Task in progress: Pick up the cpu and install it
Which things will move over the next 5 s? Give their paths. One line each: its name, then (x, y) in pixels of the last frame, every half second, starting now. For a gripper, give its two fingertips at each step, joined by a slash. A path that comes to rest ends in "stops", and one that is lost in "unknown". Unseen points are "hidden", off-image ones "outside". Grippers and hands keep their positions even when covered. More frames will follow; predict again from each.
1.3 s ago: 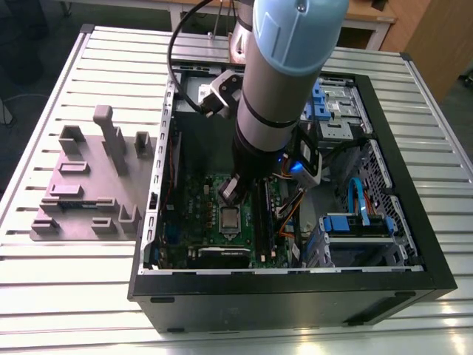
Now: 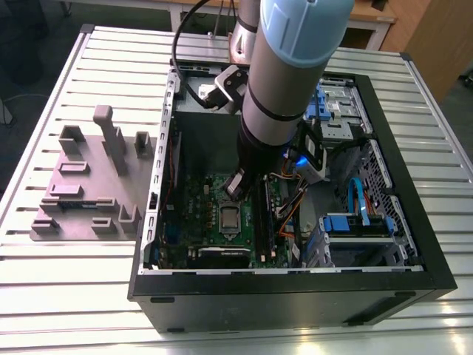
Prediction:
black robot gripper: (236, 199)/(262, 175) (238, 199)/(263, 175) (240, 199)/(265, 175) (242, 198)/(267, 175) (243, 198)/(268, 174) (244, 195)/(269, 172) (244, 192)/(269, 169) (245, 190)/(270, 167) (246, 187)/(271, 164) (247, 185)/(272, 162) (247, 184)/(271, 161)

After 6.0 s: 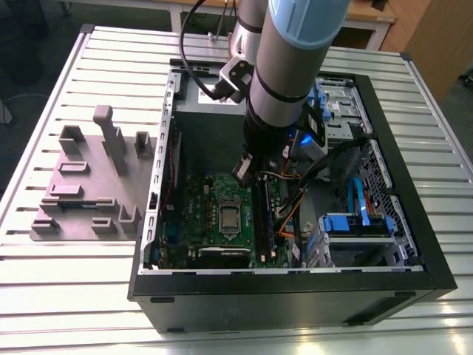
black robot gripper: (244, 185)/(268, 162) (245, 189)/(269, 165) (245, 191)/(269, 167) (245, 192)/(268, 167) (246, 194)/(268, 169) (246, 196)/(267, 170) (246, 198)/(266, 172) (244, 200)/(263, 173) (242, 202)/(261, 174) stops

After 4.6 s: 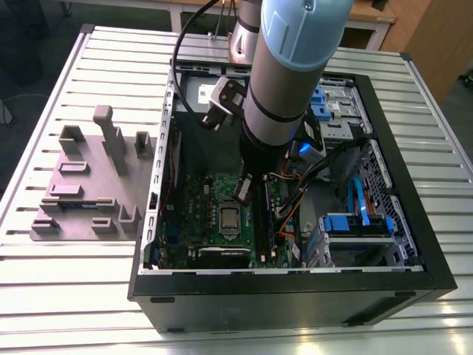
black robot gripper: (242, 203)/(260, 176) (242, 203)/(260, 176) (242, 203)/(260, 176) (243, 206)/(260, 177) (244, 208)/(259, 179) (245, 210)/(259, 180) (246, 212)/(258, 182) stops

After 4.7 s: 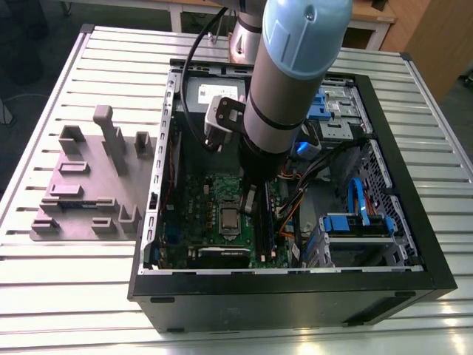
black robot gripper: (248, 215)/(257, 184) (248, 216)/(258, 185) (249, 216)/(258, 185) (250, 217)/(259, 186) (251, 218)/(258, 187) (251, 219)/(258, 188) (252, 220)/(258, 189) (253, 222)/(257, 191) (253, 224)/(257, 193) stops

